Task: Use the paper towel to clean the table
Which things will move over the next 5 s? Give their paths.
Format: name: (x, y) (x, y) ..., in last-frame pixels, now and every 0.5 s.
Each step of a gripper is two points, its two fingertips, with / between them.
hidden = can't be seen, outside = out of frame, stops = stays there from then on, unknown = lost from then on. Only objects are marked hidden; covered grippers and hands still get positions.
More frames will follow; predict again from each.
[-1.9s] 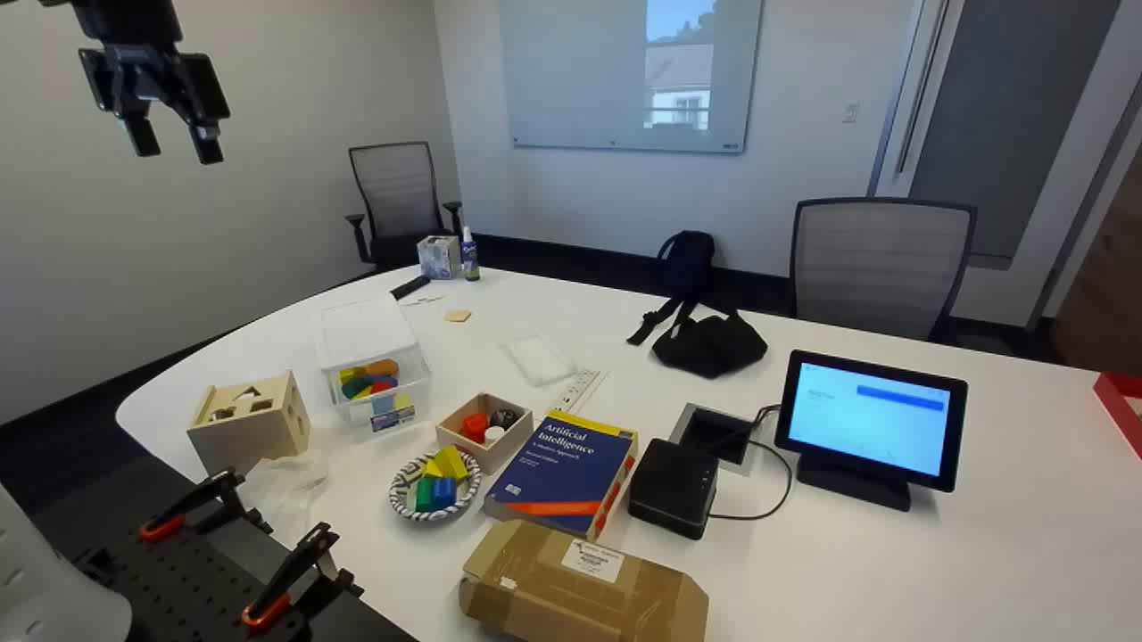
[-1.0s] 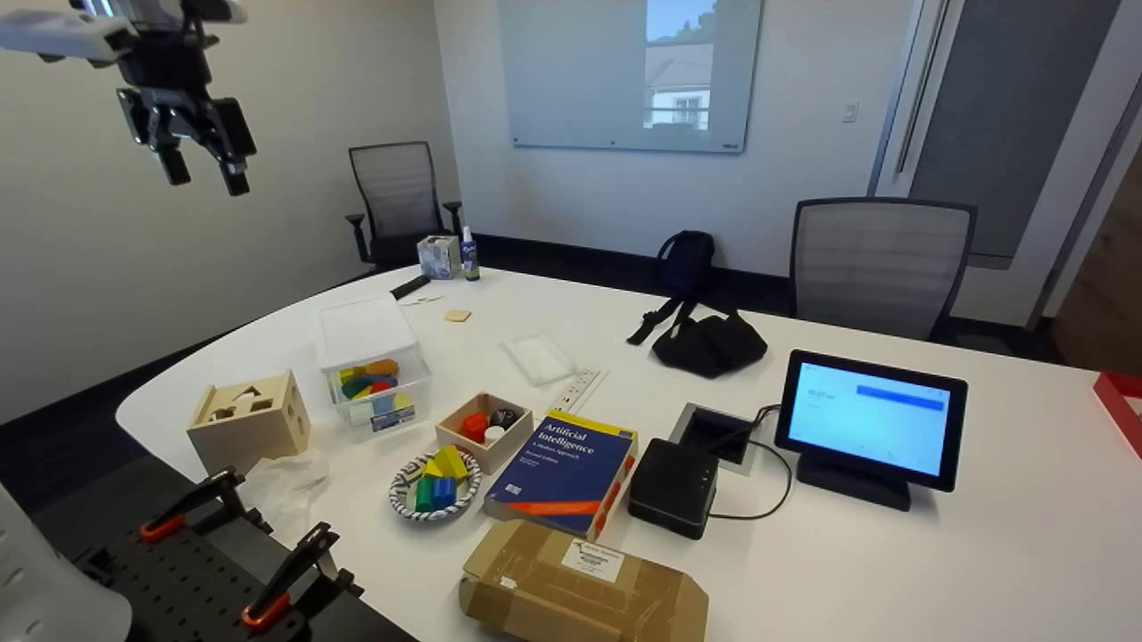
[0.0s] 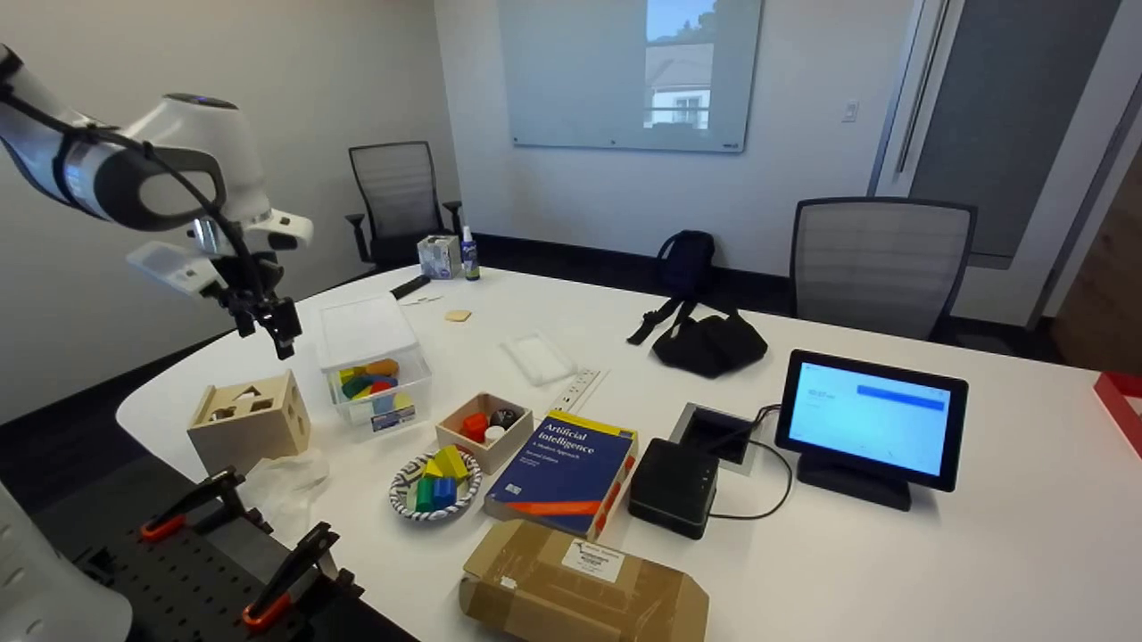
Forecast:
white paper towel: (284, 492) (284, 492) (284, 492) (284, 492) (284, 492) (284, 492) (287, 494) (296, 499) (325, 495) (357, 494) (373, 489)
gripper: (287, 355)/(250, 335) (285, 416)/(257, 387) (288, 457)/(266, 425) (313, 476)/(293, 445) (326, 490)/(306, 459) (323, 488)/(315, 473) (321, 480)/(320, 478) (334, 486)/(333, 484) (366, 462)/(366, 460) (406, 442)/(405, 440) (429, 433)/(428, 432)

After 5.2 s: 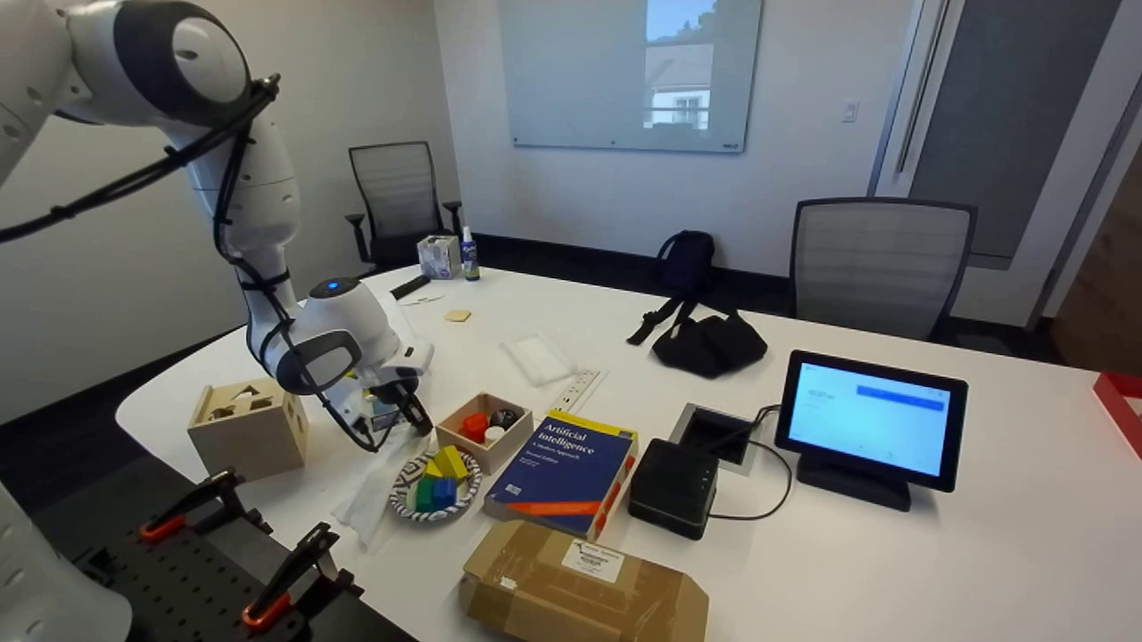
white paper towel: (377, 487) (361, 494) (360, 499) (367, 492) (375, 483) (361, 492) (352, 499) (365, 494) (378, 486) (371, 490) (364, 495)
gripper: (429, 433)/(428, 432) (417, 445)/(416, 444) (425, 467)/(425, 465) (431, 446)/(430, 444) (418, 426)/(417, 424) (397, 441)/(396, 439) (399, 463)/(399, 460) (427, 447)/(427, 445) (420, 417)/(419, 415) (396, 428)/(395, 426) (397, 457)/(396, 456)

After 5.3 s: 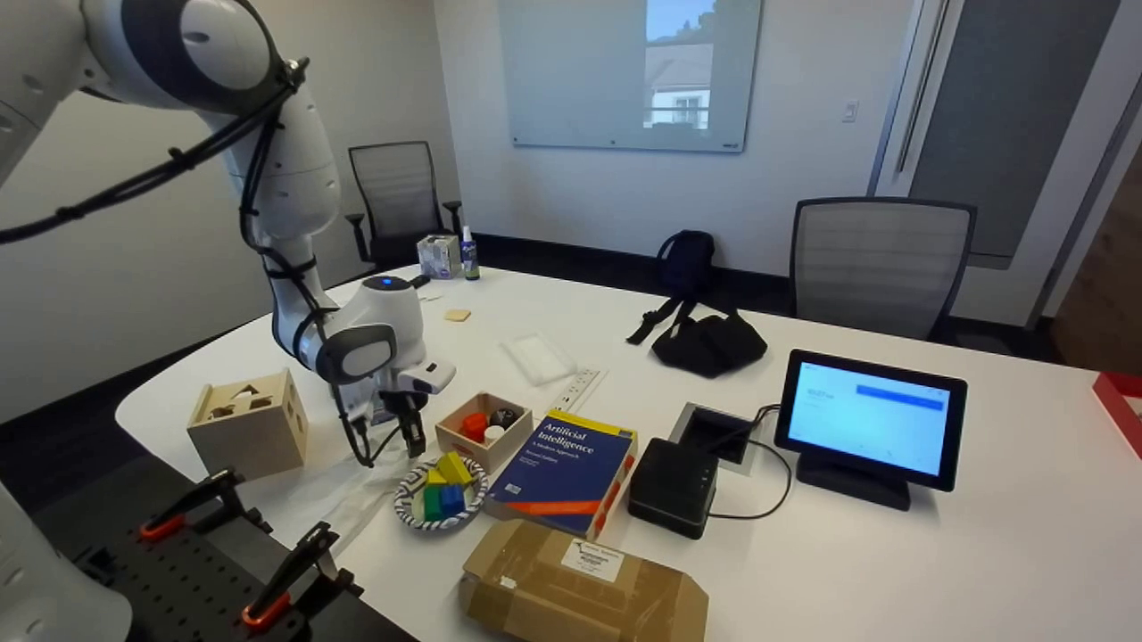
white paper towel: (359, 498) (369, 491) (360, 487) (350, 490) (340, 489) (330, 488) (321, 487) (327, 492) stops
gripper: (418, 457)/(417, 455) (423, 439)/(423, 438) (406, 421)/(405, 419) (380, 428)/(379, 427) (341, 429)/(340, 427) (309, 438)/(308, 436) (304, 446)/(298, 440) (319, 444)/(295, 420) (327, 426)/(293, 396) (337, 413)/(309, 382) (353, 375)/(328, 349)

